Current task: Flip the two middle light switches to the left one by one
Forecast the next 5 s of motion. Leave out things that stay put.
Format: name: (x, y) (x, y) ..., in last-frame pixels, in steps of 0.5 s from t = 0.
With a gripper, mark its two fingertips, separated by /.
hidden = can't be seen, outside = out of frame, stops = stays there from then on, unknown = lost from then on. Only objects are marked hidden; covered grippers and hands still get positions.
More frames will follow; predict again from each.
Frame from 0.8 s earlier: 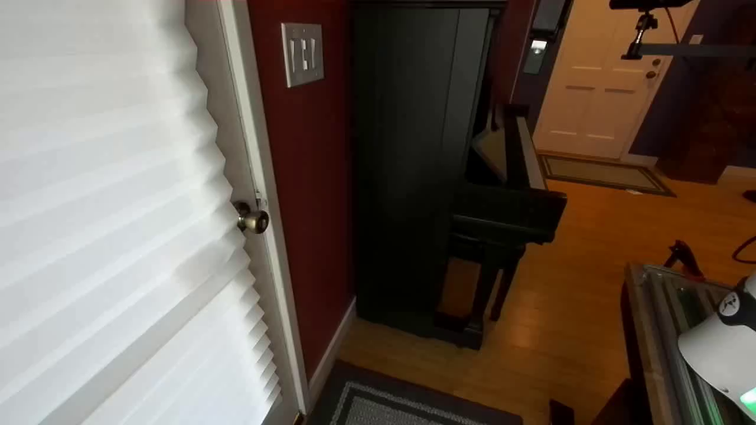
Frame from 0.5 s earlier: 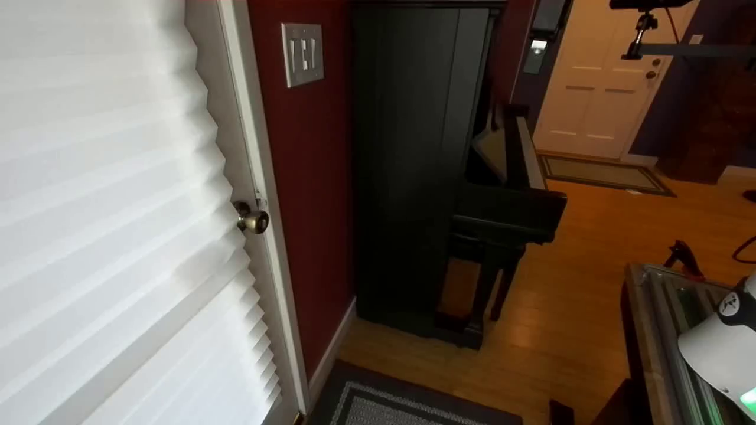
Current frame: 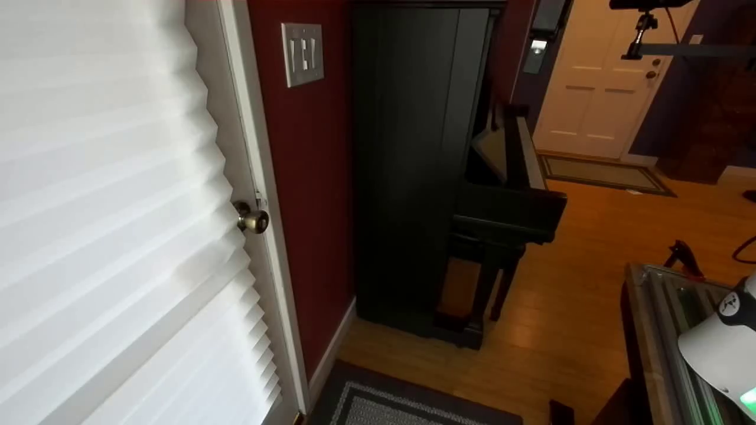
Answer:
gripper: (535, 71)/(529, 74) (497, 79)/(487, 87) (443, 75)/(431, 85) (395, 63)/(380, 72) (384, 57)/(368, 66) (379, 43)/(373, 59) (358, 40)/(356, 56) (334, 44)/(334, 48) (321, 44)/(321, 44) (314, 44)/(314, 44) (312, 44)/(312, 44)

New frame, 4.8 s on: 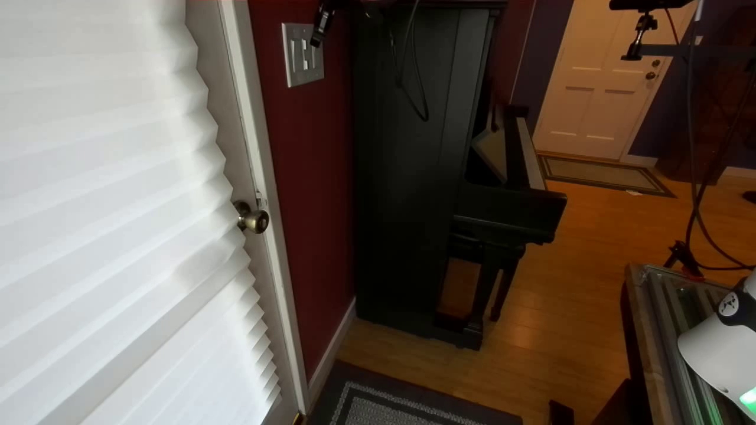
gripper: (313, 43)/(312, 44) (310, 45)/(310, 46) (308, 44)/(308, 45) (305, 44)/(305, 45) (315, 56)/(314, 56) (317, 61)/(317, 61) (315, 67)/(315, 67) (309, 63)/(309, 64) (307, 64)/(307, 64) (314, 63)/(314, 63) (340, 30)/(338, 32)

